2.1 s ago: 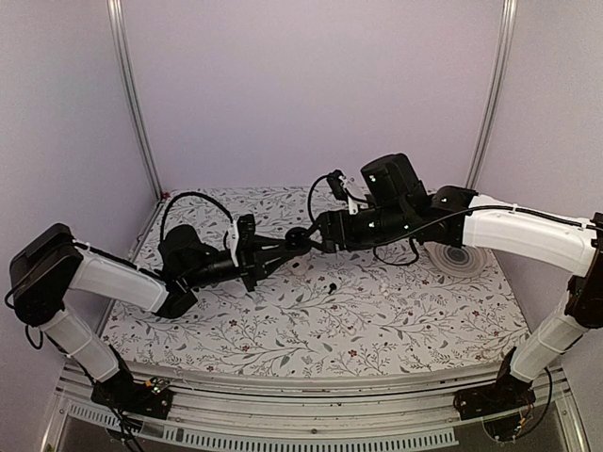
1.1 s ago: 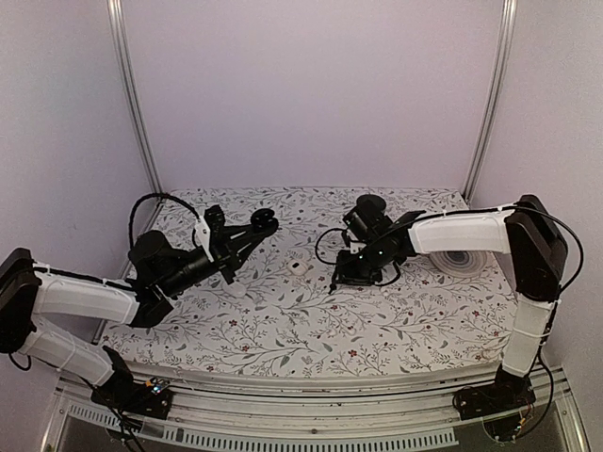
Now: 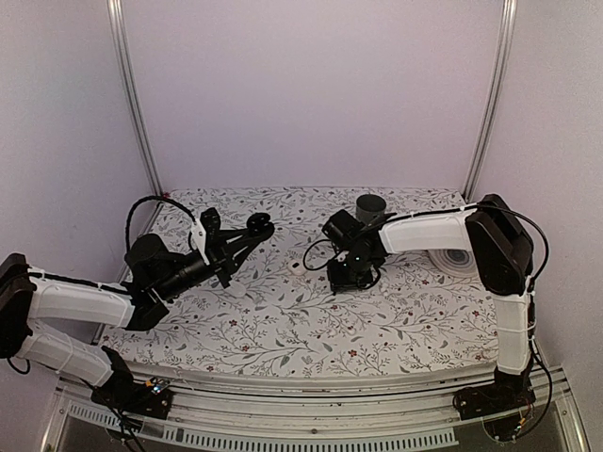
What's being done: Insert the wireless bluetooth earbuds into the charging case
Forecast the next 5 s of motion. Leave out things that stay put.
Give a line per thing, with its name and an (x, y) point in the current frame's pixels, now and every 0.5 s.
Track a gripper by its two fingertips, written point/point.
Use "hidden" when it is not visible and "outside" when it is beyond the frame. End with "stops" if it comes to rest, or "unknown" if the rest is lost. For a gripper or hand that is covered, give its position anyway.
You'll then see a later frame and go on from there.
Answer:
robot's right gripper: (333, 288)/(345, 287) (340, 291)/(351, 290) (347, 289)/(358, 288) (347, 294)/(356, 293) (344, 295)/(348, 295) (339, 280)/(344, 280) (348, 280)/(357, 280) (333, 292)/(348, 292) (329, 288)/(341, 288) stops

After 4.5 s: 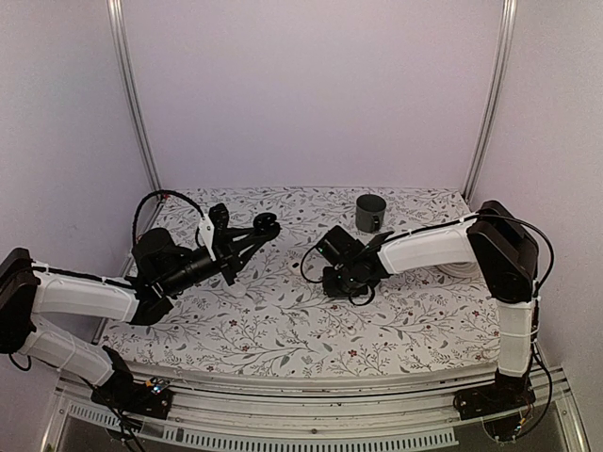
black charging case: (267, 225) (267, 225) (273, 231) (285, 240) (302, 254) (312, 261) (316, 265) (319, 269) (320, 271) (321, 274) (326, 286)
black earbud with stem: hidden hidden hidden (332, 276) (324, 272) (321, 276) (319, 274) hidden hidden hidden hidden
robot's left gripper: (260, 232)/(264, 237) (260, 232)/(264, 237) (261, 233)/(265, 238) (276, 244)/(280, 250) (297, 260)/(300, 266) (307, 267)/(309, 273) (309, 268)/(311, 275) (312, 274)/(314, 280) (312, 274)/(314, 281) (313, 277)/(315, 284) (318, 291)/(320, 297)
robot's right gripper: (331, 289)/(340, 289) (331, 287)/(339, 287) (337, 289)/(342, 289) (333, 271)/(337, 270) (328, 273)/(331, 272) (324, 282)/(327, 282) (324, 278)/(327, 277) (322, 277)/(325, 277) (320, 278)/(323, 278) (320, 281)/(323, 281) (323, 294)/(328, 295)

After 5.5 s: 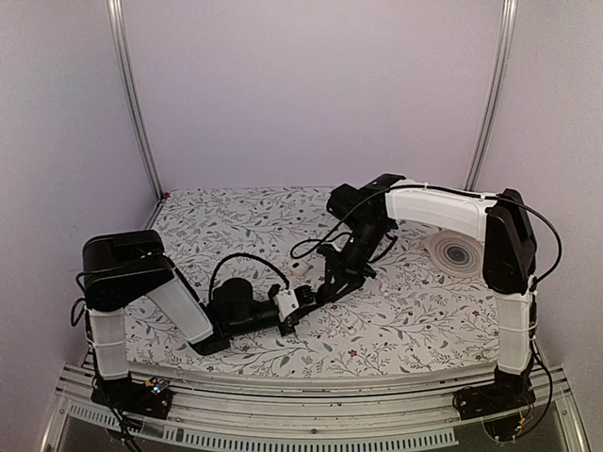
black charging case: (326, 293) (327, 295) (309, 284) (271, 270) (259, 280) (263, 284) (263, 284) (263, 284) (263, 284) (264, 284) (268, 288)
black earbud with stem: hidden hidden hidden (296, 317) (296, 317) (296, 317) (295, 318) (294, 318) (292, 305) (289, 289) hidden
robot's left gripper: (320, 298)/(323, 304) (322, 300)/(324, 306) (311, 280)/(314, 285) (263, 277)/(267, 281) (254, 285)/(258, 288) (259, 291)/(263, 294) stops
robot's right gripper: (325, 298)/(331, 300) (324, 300)/(332, 302) (320, 284)/(332, 286) (312, 319)/(323, 314) (301, 329)/(311, 315) (295, 324)/(301, 311) (293, 322)/(298, 312) (292, 321)/(296, 314) (297, 313)/(299, 310) (292, 290)/(293, 291) (281, 274)/(282, 277)

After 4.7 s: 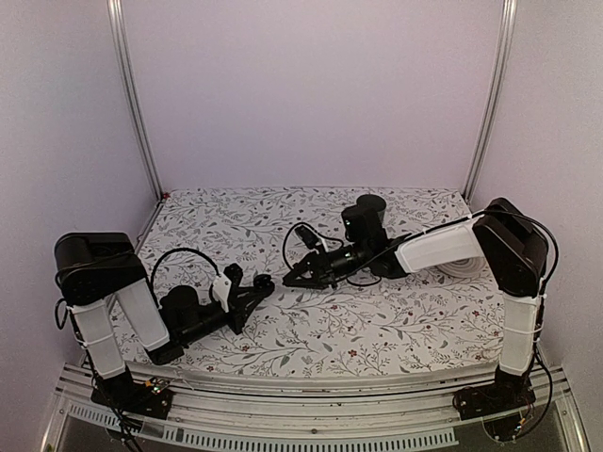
black charging case: (264, 284) (270, 289) (274, 293) (274, 293) (274, 293) (274, 293) (274, 295) (270, 292) (258, 282) (240, 265) (227, 253)
black earbud with stem: (285, 282) hidden hidden hidden hidden hidden hidden (300, 381) (304, 387) (304, 387) hidden
robot's left gripper: (260, 291)/(263, 295) (266, 296)/(270, 300) (270, 300)/(273, 305) (270, 300)/(273, 305) (270, 300)/(273, 304) (270, 300)/(273, 305) (269, 302)/(273, 307) (267, 299)/(270, 304) (255, 287)/(259, 291) (237, 268)/(240, 271) (222, 261)/(225, 265)
robot's right gripper: (285, 282)/(287, 284) (277, 278)/(278, 281) (273, 290)/(275, 293) (272, 290)/(274, 293) (271, 293)/(272, 296) (271, 295)/(272, 298) (270, 298)/(274, 305) (272, 290)/(280, 299) (309, 308)/(322, 308) (299, 379)/(312, 375) (296, 388)/(307, 385)

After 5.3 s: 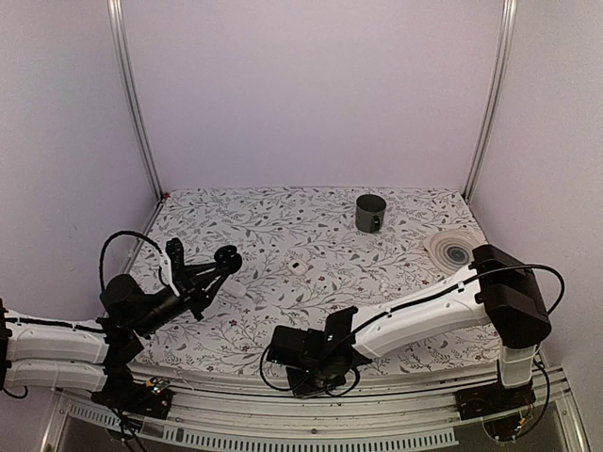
black charging case: (228, 259) (227, 258) (231, 260) (252, 251) (257, 248) (251, 243) (248, 247) (246, 249) (246, 249) (250, 251) (253, 245)
robot's left gripper: (224, 266)/(227, 270) (223, 265)/(227, 269) (226, 268)/(230, 272) (248, 257)/(251, 261) (252, 255)/(255, 259) (246, 249)/(250, 253) (242, 253)/(246, 257) (242, 255)/(245, 259) (241, 255)/(244, 259) (243, 258)/(247, 262) (251, 248)/(255, 251)
robot's right gripper: (300, 389)/(310, 387) (300, 390)/(304, 389) (301, 363)/(304, 362) (316, 325)/(318, 324) (333, 348)/(343, 344) (333, 391)/(342, 386) (327, 390)/(337, 385) (328, 395)/(335, 391) (329, 389)/(330, 389) (326, 366)/(327, 365) (346, 313)/(347, 313)

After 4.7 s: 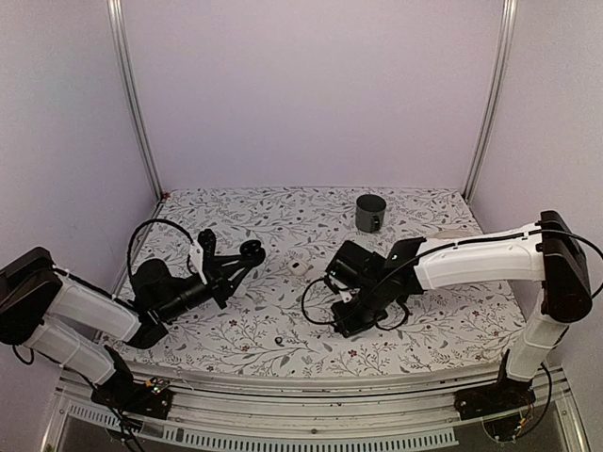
black charging case: (253, 252) (254, 240) (262, 235) (274, 233) (285, 226) (292, 225) (292, 228) (291, 224) (292, 224) (292, 225) (291, 228)
robot's left gripper: (247, 258)/(251, 262) (251, 243)/(254, 247) (256, 241)/(260, 244) (268, 239)/(271, 243) (277, 227)/(281, 230) (288, 228)/(291, 231) (286, 234)/(289, 237) (286, 228)/(288, 231) (286, 229)/(289, 232) stops
robot's right gripper: (340, 332)/(341, 332) (340, 308)/(343, 306) (340, 297)/(351, 294) (332, 308)/(343, 311) (337, 268)/(347, 272) (347, 288)/(356, 287) (331, 290)/(340, 287) (328, 299)/(337, 297) (326, 307)/(335, 305) stops

